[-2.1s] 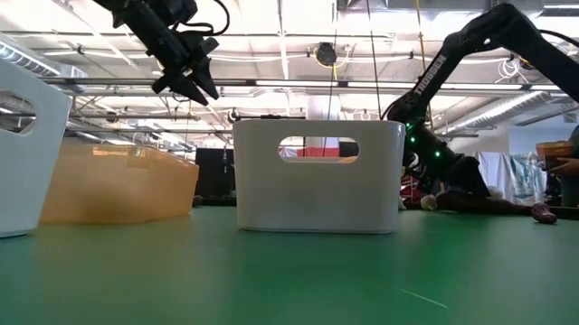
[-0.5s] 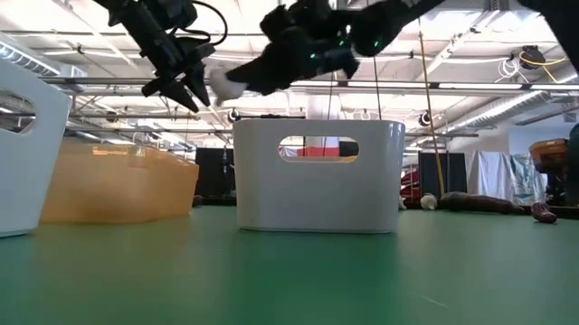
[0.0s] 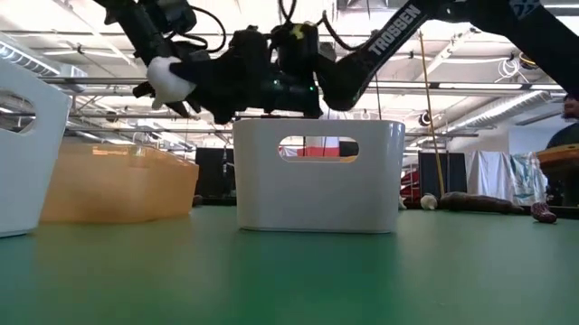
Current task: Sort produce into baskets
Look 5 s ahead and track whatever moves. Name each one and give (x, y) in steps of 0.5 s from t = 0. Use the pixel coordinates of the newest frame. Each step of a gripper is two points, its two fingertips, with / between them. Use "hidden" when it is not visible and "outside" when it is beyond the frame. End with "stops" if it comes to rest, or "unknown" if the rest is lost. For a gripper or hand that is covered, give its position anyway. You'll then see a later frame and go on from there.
small white garlic bulb: (396, 203) (396, 203) (396, 203) (396, 203) (396, 203) (396, 203) hidden hidden (220, 107) (172, 89) hidden
robot's left gripper: (188, 117)/(199, 112) (192, 114)/(203, 109) (191, 120)/(202, 115) (210, 132)/(221, 126) (216, 136)/(226, 128) (225, 131)/(237, 118) (223, 132)/(235, 119) (188, 119)/(192, 112) (171, 143)/(175, 136) (169, 147)/(174, 140) (168, 148)/(172, 140)
robot's right gripper: (174, 67)/(172, 81) (169, 72)/(169, 94) (263, 110)/(275, 125) (377, 169)/(396, 170) (385, 195)/(405, 196) (391, 211)/(409, 211) (389, 208)/(401, 208) (327, 177)/(335, 182) (209, 100)/(217, 108) (161, 73)/(171, 85) (163, 66)/(182, 88)

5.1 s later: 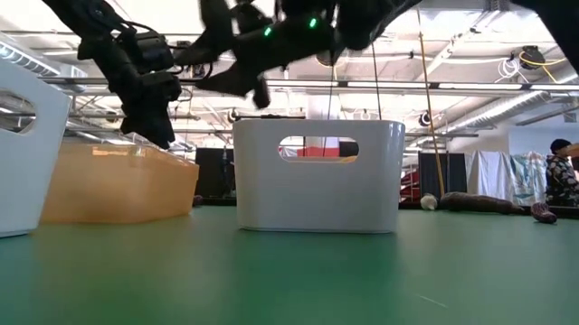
small white garlic bulb: (429, 202) (429, 202) (429, 202) (429, 202) hidden hidden hidden (215, 95) (149, 118) hidden hidden
robot's left gripper: (167, 148)/(173, 140) (192, 135)/(198, 125) (219, 112)/(226, 97) (221, 113)/(230, 99) (220, 113)/(230, 99) (220, 113)/(229, 99) (218, 116)/(226, 103) (177, 145)/(187, 141) (165, 152)/(173, 150) (151, 166)/(159, 163) (160, 165)/(171, 160)
robot's right gripper: (180, 63)/(197, 84) (345, 114)/(363, 117) (413, 163)/(429, 159) (424, 198)/(440, 194) (426, 212)/(438, 210) (422, 201)/(426, 200) (350, 182)/(355, 183) (210, 96)/(214, 102) (142, 112)/(148, 122) (128, 108)/(144, 134) (206, 116)/(216, 136)

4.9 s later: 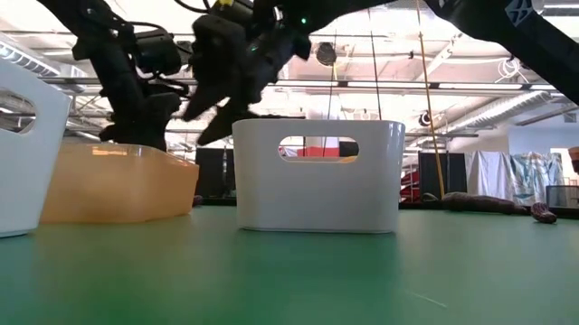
robot's left gripper: (153, 168)/(164, 163) (202, 145)/(213, 136) (264, 153)/(274, 141) (310, 141)/(320, 133) (303, 169)/(316, 165) (308, 177)/(327, 171) (297, 201)/(319, 199) (300, 199)/(317, 198) (296, 191)/(306, 190) (241, 120)/(244, 113) (121, 114)/(119, 103)
robot's right gripper: (187, 118)/(199, 141) (309, 113)/(310, 121) (341, 34)/(343, 40) outside outside outside outside outside outside outside (357, 6)/(361, 9)

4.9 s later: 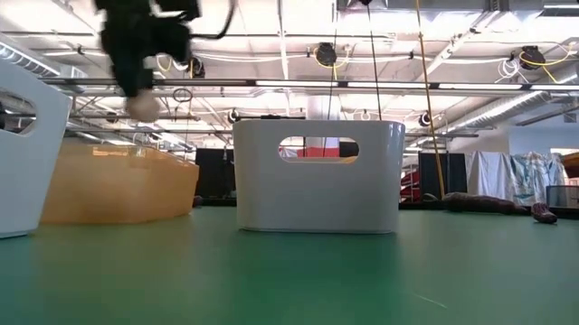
robot's left gripper: (137, 106)/(134, 95) (50, 146)/(41, 133) (73, 134)/(62, 108) (219, 119)/(223, 102) (288, 138)/(295, 120) (316, 155)/(322, 144) (300, 199)/(306, 201) (305, 202)/(312, 205) (298, 210)/(304, 211) (286, 184)/(289, 183) (153, 79)/(148, 63)
robot's right gripper: (360, 2)/(365, 6) (344, 31)/(349, 33) (329, 40)/(334, 43) (341, 61)/(345, 65) (389, 59)/(392, 63) (399, 109)/(406, 120) (393, 123)/(401, 134) (389, 119)/(396, 131) (389, 119)/(396, 131) (389, 119)/(396, 131) (376, 110)/(382, 121)

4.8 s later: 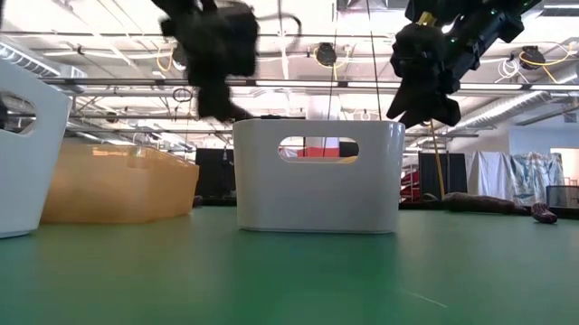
dark purple sweet potato: (224, 110) (92, 22) hidden hidden hidden hidden hidden hidden hidden hidden hidden
small purple sweet potato: (544, 213) (544, 213) (544, 213) (544, 213) (544, 213) (544, 213) (544, 213) (545, 213) (540, 213) (463, 166) (321, 55)
robot's left gripper: (229, 125)/(229, 115) (68, 31)/(58, 5) outside outside outside outside outside (234, 21)/outside (210, 21)/outside outside (158, 8)/outside
robot's right gripper: (387, 118)/(394, 130) (355, 83)/(358, 94) (351, 77)/(356, 90) (361, 39)/(367, 62) (402, 63)/(410, 83) (491, 130)/(504, 131) (521, 177)/(546, 177) (530, 207)/(562, 207) (524, 222)/(542, 223) (475, 190)/(476, 190) (309, 22)/(310, 24)

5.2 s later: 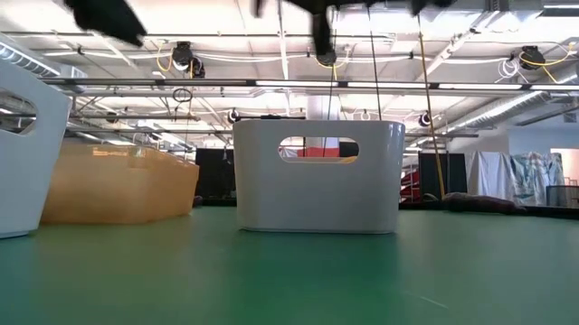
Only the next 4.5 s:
pale blue-white plastic basket: (20, 148) (20, 148) (20, 148) (20, 148) (20, 148) (20, 148) (21, 148) (29, 148) (36, 148) (38, 148)
robot's left gripper: (144, 43)/(146, 31) (141, 80)/(147, 69) (142, 85)/(146, 74) (147, 79)/(149, 64) (150, 76)/(153, 59) (150, 76)/(154, 60) (155, 85)/(165, 75) (178, 153)/(192, 151) (183, 188)/(198, 187) (181, 194)/(194, 194)

